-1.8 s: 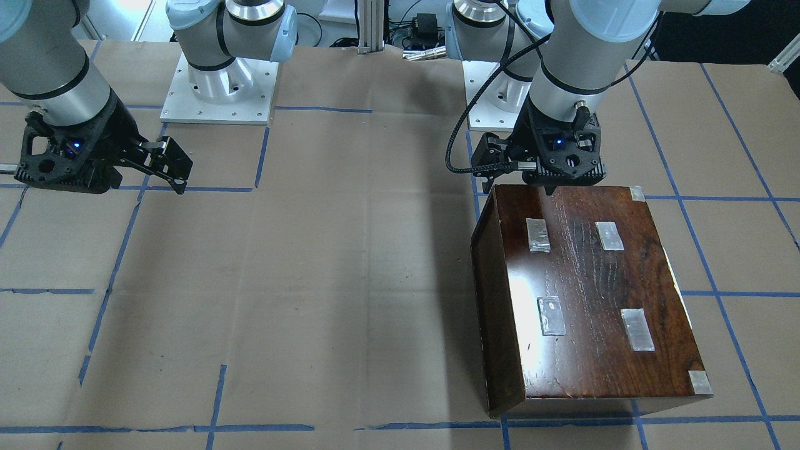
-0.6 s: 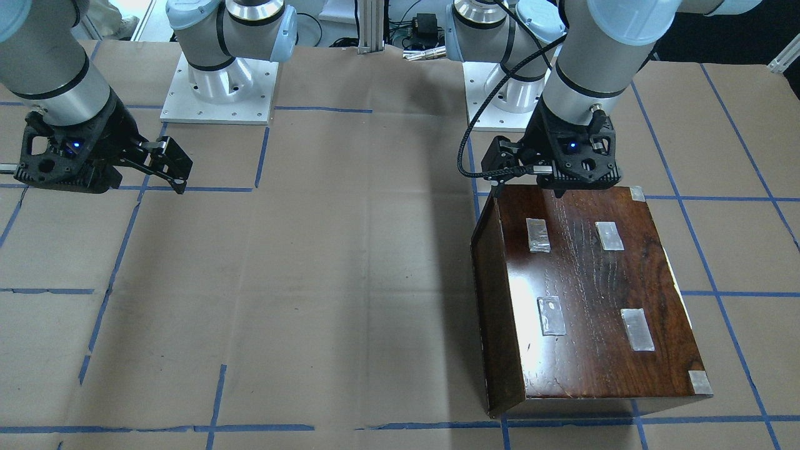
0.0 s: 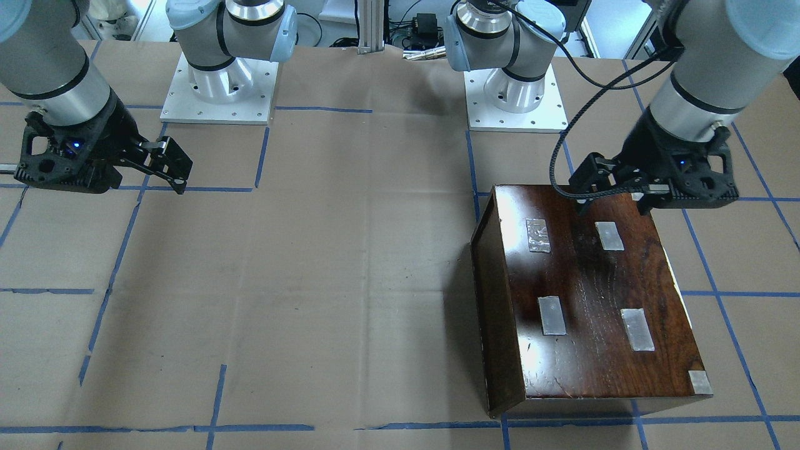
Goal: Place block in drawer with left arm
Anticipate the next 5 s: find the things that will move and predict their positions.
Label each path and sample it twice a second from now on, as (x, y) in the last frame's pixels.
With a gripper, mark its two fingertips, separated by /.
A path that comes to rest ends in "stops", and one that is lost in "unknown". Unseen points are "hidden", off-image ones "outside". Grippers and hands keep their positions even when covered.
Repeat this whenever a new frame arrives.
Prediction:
robot's left gripper: (638, 211)/(581, 210) (712, 228)/(659, 225) (751, 248)/(705, 244) (750, 264)/(711, 259) (731, 271)/(695, 266) (720, 280)/(685, 275) (712, 285)/(677, 278) (698, 292)/(664, 283) stops

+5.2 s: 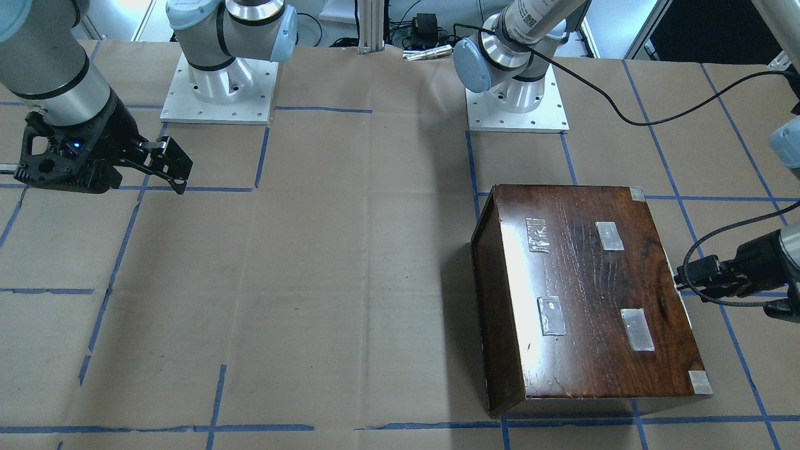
wooden drawer: (600, 296) (603, 296) (611, 296) (622, 296) (631, 296) (638, 296) (644, 296) (651, 296) (659, 296) (667, 296) (671, 296)
robot's left gripper: (698, 297)/(664, 289) (702, 295)/(668, 288) (718, 291)/(684, 285) (730, 288)/(694, 284) (737, 288)/(701, 284) (748, 285)/(709, 282) (757, 286)/(717, 283) (767, 285)/(725, 282) (778, 283)/(735, 280) (785, 283)/(742, 281) outside/(771, 280)

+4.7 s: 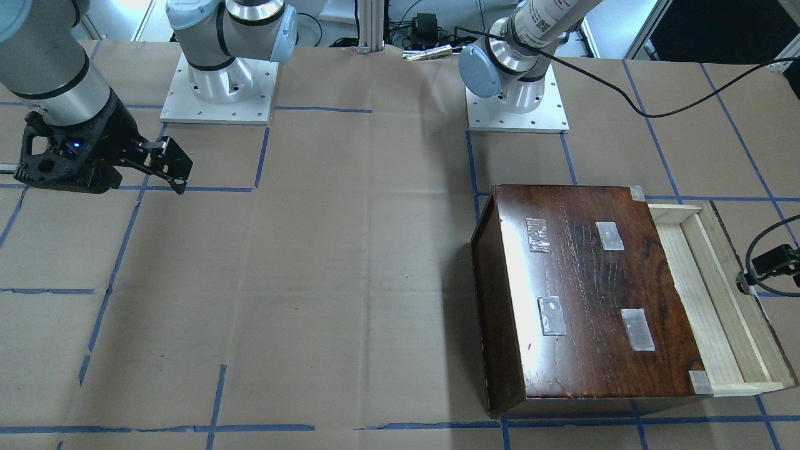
robot's left gripper: (793, 283)/(749, 281) outside/(794, 279) outside outside outside outside outside outside outside outside outside

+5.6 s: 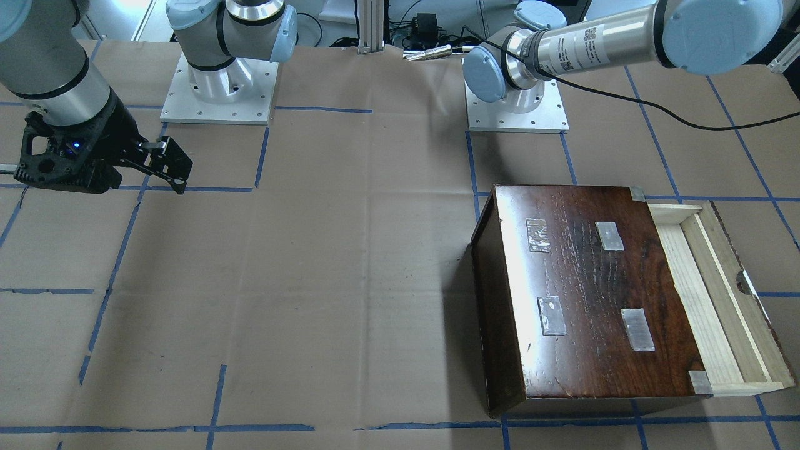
yellow block: hidden hidden (748, 269) (729, 275) (706, 284) (695, 288) stops
robot's left gripper: outside outside (766, 255)/(740, 256) (719, 275)/(694, 276) (710, 275)/(685, 277) (724, 279)/(682, 281) (759, 258)/(705, 262) (721, 218)/(662, 219) (631, 197)/(571, 196) (576, 186)/(516, 183) (566, 174)/(508, 173)

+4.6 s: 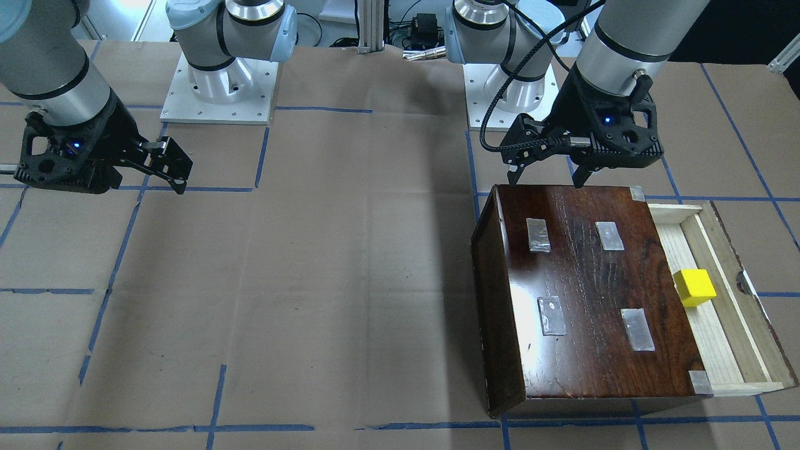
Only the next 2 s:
robot's left gripper: (573, 184)/(514, 181) (563, 173)/(505, 172) (553, 176)/(496, 176) stops

